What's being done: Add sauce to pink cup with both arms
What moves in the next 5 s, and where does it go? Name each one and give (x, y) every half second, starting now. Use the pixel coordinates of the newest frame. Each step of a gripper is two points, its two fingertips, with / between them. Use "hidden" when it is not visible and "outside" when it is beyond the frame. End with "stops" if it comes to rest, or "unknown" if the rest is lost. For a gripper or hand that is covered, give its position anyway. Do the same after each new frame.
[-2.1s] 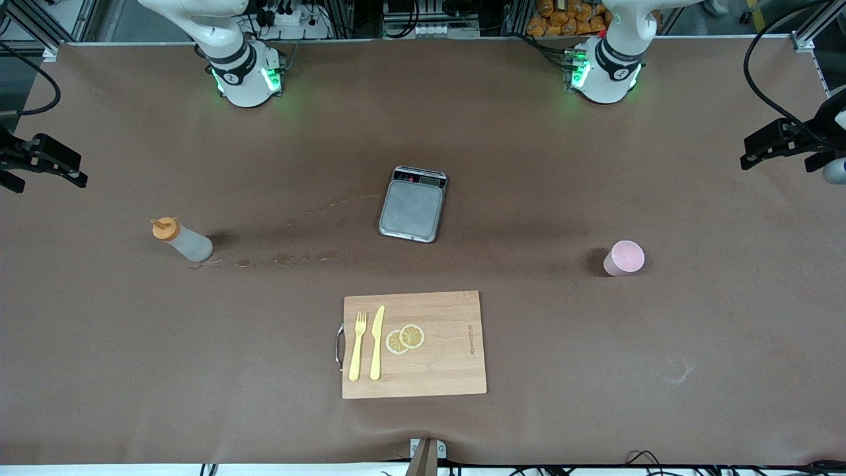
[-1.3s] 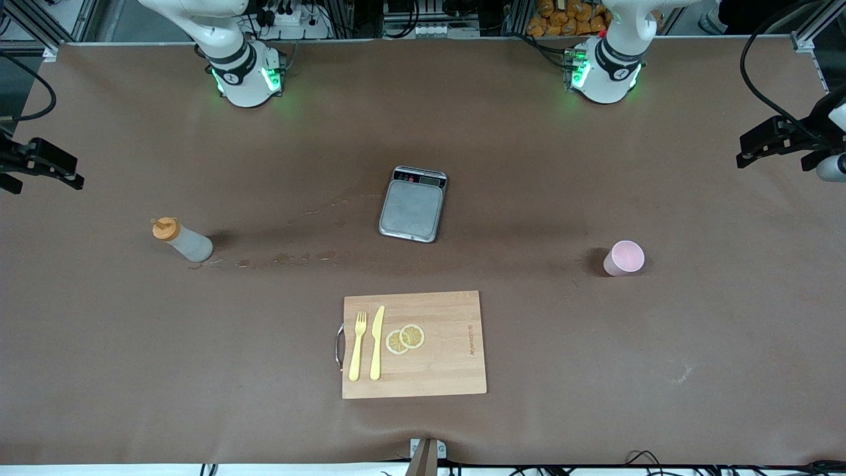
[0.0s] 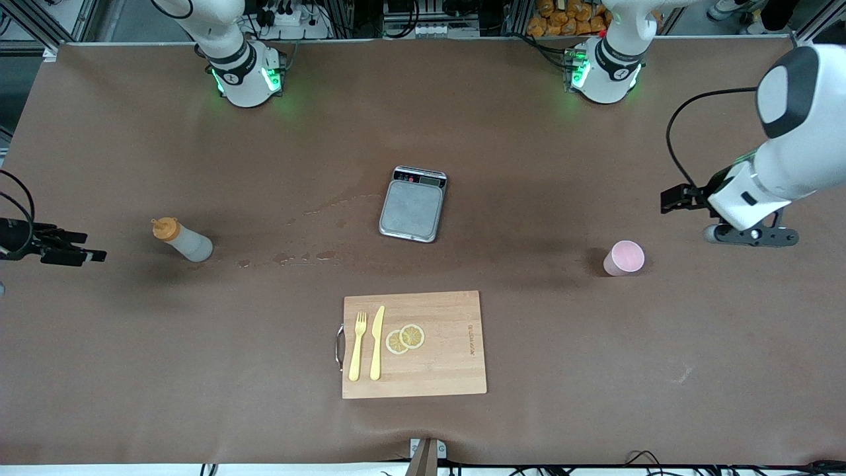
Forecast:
pink cup: (624, 258) (624, 258) (624, 258) (624, 258) (624, 258) (617, 257) (553, 241) (481, 213) (434, 191) (417, 190) (408, 198)
robot's left gripper: (664, 210)/(709, 213) (639, 221)/(679, 223) (633, 231)/(671, 232) (629, 248)/(660, 248) (634, 256)/(658, 256) (633, 258)/(634, 258) (565, 242)/(566, 242) (486, 210)/(487, 209) (445, 181)/(446, 181) (431, 186)/(431, 186) (420, 189)/(421, 189)
robot's right gripper: (87, 239)/(105, 256) (101, 235)/(115, 259) (108, 231)/(122, 258) (133, 225)/(143, 255) (158, 230)/(160, 262) (170, 223)/(174, 256) (179, 223)/(185, 255) (189, 224)/(194, 254) (193, 230)/(196, 246) (193, 232)/(195, 246) (191, 237)/(194, 252)

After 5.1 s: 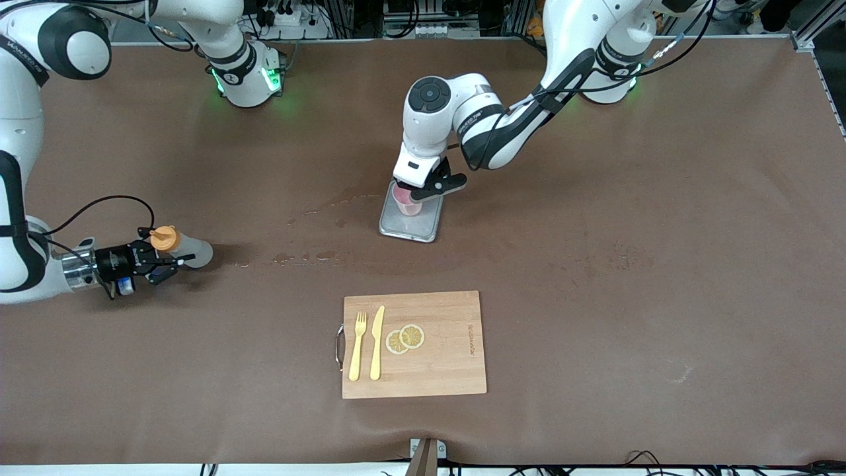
sauce bottle with orange cap: (182, 247) (198, 246) (214, 245) (239, 243) (278, 237) (315, 224) (339, 210) stops
robot's left gripper: (419, 190)/(420, 189) (412, 198)/(423, 194) (426, 220)/(461, 205) (505, 236)/(546, 220) (616, 239)/(664, 226) (690, 218)/(742, 210) (725, 195)/(779, 191) (741, 188)/(795, 184) (745, 180)/(798, 176) stops
robot's right gripper: (192, 239)/(196, 254) (207, 240)/(213, 255) (211, 239)/(218, 254) (237, 233)/(244, 248) (272, 225)/(278, 241) (306, 212)/(309, 228) (329, 199)/(331, 215) (332, 196)/(333, 212) (324, 194)/(324, 210) (321, 194)/(320, 210) (319, 188)/(318, 204)

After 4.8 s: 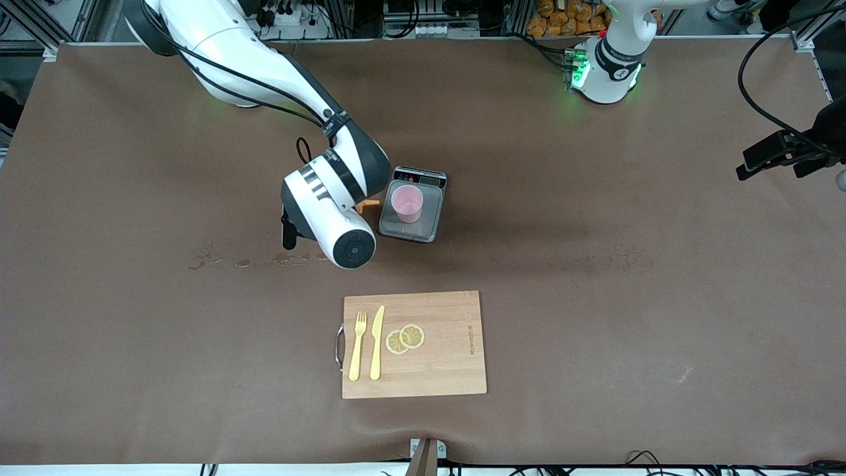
sauce bottle with orange cap: (338, 210) (340, 210) (338, 211) (326, 217) (298, 223) (245, 229) (209, 235) (179, 241) (185, 246) stops
robot's right gripper: (320, 191)/(320, 207) (318, 187)/(318, 203) (318, 187)/(317, 202) (312, 196)/(312, 212) (289, 215)/(295, 230) (233, 220)/(242, 234) (190, 226)/(199, 241) (187, 234)/(194, 247) (194, 239)/(199, 252) (189, 236)/(199, 261) (178, 235)/(191, 266)

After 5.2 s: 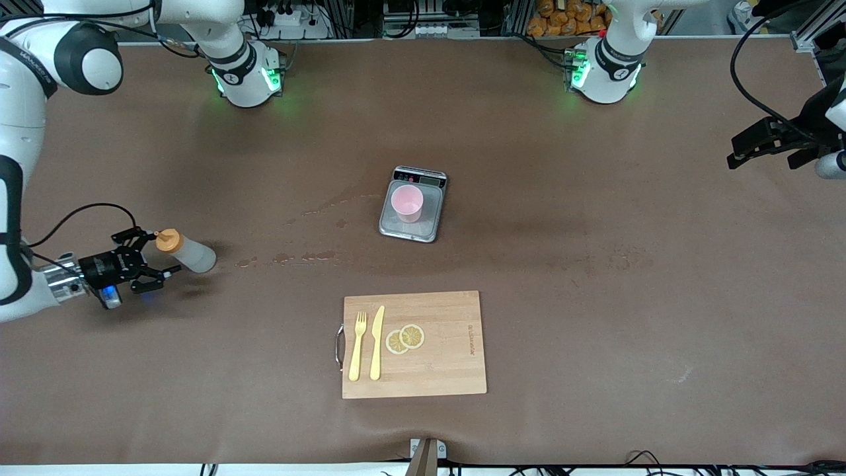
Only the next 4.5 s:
robot's right gripper: (169, 233)/(182, 265) (133, 223)/(149, 257) (138, 211)/(164, 242) (132, 197)/(170, 217) (114, 186)/(157, 202) (110, 182)/(156, 189) (97, 189)/(145, 194) (73, 194)/(125, 200) (67, 197)/(121, 202) (65, 197)/(119, 201)

